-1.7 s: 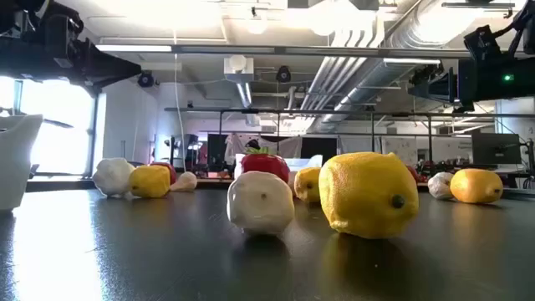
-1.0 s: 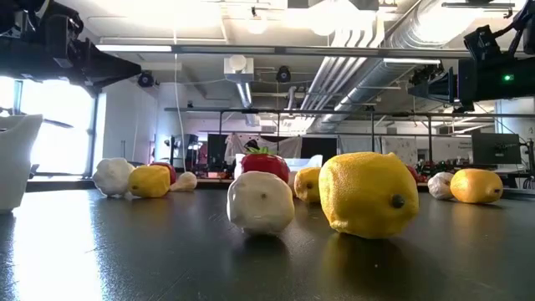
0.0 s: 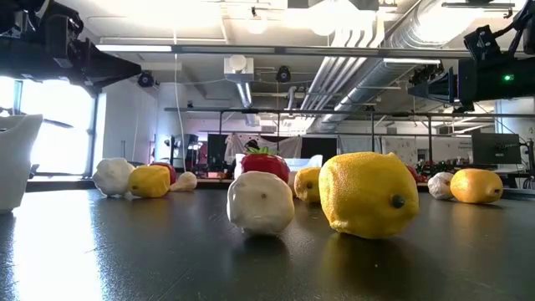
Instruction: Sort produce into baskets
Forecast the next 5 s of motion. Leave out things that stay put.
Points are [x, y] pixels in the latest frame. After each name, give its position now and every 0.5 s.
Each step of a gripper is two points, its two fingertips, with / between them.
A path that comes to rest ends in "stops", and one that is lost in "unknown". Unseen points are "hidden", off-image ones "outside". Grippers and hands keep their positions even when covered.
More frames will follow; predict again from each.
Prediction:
right gripper: [409, 90]/[408, 93] [408, 90]/[408, 92] [408, 90]/[407, 92] [405, 86]/[404, 89] [396, 81]/[396, 86] [370, 78]/[373, 90] [359, 77]/[366, 84] [373, 82]/[379, 86] [393, 115]/[399, 116] [398, 151]/[409, 151] [399, 167]/[413, 165]

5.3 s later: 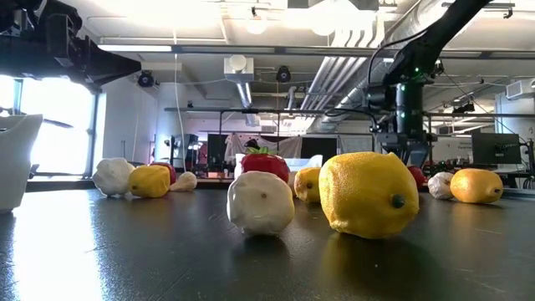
red tomato: [410, 178] [412, 179] [410, 161] [313, 125] [299, 146] [297, 148] [295, 149] [293, 150] [294, 152] stops
right gripper: [400, 176]/[415, 174] [403, 177]/[416, 176] [402, 157]/[415, 156] [310, 120]/[316, 120] [298, 143]/[303, 142] [295, 145]/[300, 144] [293, 145]/[298, 145] [292, 145]/[297, 145] [293, 149]/[298, 148] stops

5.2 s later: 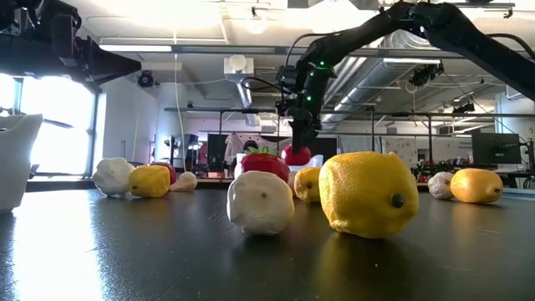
red tomato: [296, 156] [296, 164] [296, 171] stops
right gripper: [294, 153]/[299, 152] [296, 159]/[301, 157] [297, 164]/[302, 162] [290, 150]/[293, 148] [267, 124]/[270, 124] [274, 110]/[277, 111] [285, 108]/[288, 111] [299, 123]/[303, 126] [307, 142]/[313, 144] [308, 160]/[314, 160] [309, 178]/[315, 176]

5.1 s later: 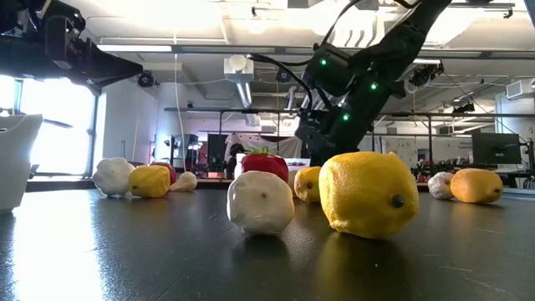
white garlic bulb: [305, 183] [347, 112] [428, 38] hidden hidden hidden hidden hidden hidden hidden hidden
left gripper: [143, 67]/[141, 70] [142, 59]/[141, 62] [142, 54]/[140, 58] [140, 42]/[139, 46] [140, 38]/[138, 42] [139, 36]/[137, 40] [140, 37]/[138, 41] [140, 37]/[138, 41] [140, 39]/[139, 43] stops
right gripper: [309, 181]/[315, 180] [358, 110]/[361, 111] [450, 29]/[443, 43] outside outside outside outside outside [474, 59]/[492, 61] [473, 115]/[482, 115] [473, 155]/[486, 155]

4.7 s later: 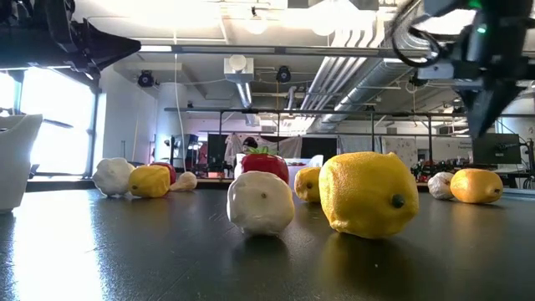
orange-yellow lemon: [476, 186] [476, 186] [475, 186] [471, 186] [441, 158] [314, 96] [263, 76] [247, 88] stops
left gripper: [140, 43]/[139, 48] [141, 44]/[139, 48] [141, 48]/[140, 52] [141, 48]/[140, 52] [145, 55]/[143, 59] [153, 57]/[151, 61] [173, 57]/[172, 61] [209, 57]/[207, 63] [233, 64]/[228, 78] [244, 71]/[238, 86] [248, 71]/[241, 85]
right gripper: [473, 138]/[478, 137] [471, 164]/[493, 164] [462, 182]/[505, 179] [460, 200]/[498, 194] [438, 169]/[458, 164] [309, 104]/[328, 102] [256, 83]/[268, 91] [239, 96]/[254, 103] stops

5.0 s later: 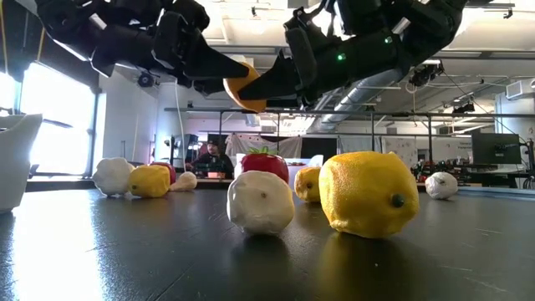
orange-yellow lemon: [246, 87] [183, 64] [121, 40] [59, 17] hidden hidden hidden hidden hidden hidden hidden
left gripper: [248, 71]/[241, 85] [181, 52]/[184, 63] [113, 32]/[128, 41] [46, 13]/[71, 18] outside outside outside outside outside outside [200, 86]/[198, 89]
right gripper: [238, 94]/[253, 103] [251, 100]/[262, 107] [264, 106]/[271, 111] [277, 112]/[280, 115] [277, 113]/[280, 115] [277, 113]/[280, 115] [278, 115]/[281, 117] [281, 120]/[285, 123] [285, 125]/[288, 128] [280, 126]/[287, 130] [272, 125]/[284, 130]

